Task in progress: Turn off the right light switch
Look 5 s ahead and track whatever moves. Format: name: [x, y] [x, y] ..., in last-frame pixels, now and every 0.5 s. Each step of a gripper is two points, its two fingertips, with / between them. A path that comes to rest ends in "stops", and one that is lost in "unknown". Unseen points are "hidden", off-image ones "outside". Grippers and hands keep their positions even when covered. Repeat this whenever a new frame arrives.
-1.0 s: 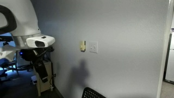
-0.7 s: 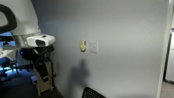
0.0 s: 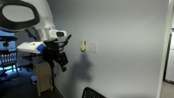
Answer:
gripper: [64, 70]/[53, 68] [78, 63]/[66, 64] [86, 55]/[75, 59] [88, 49]/[79, 54] [89, 50]/[79, 54] [93, 55]/[84, 60] [90, 56]/[82, 62] [93, 47]/[87, 54] [92, 44]/[87, 51] [92, 44]/[88, 50] [93, 46]/[89, 52]

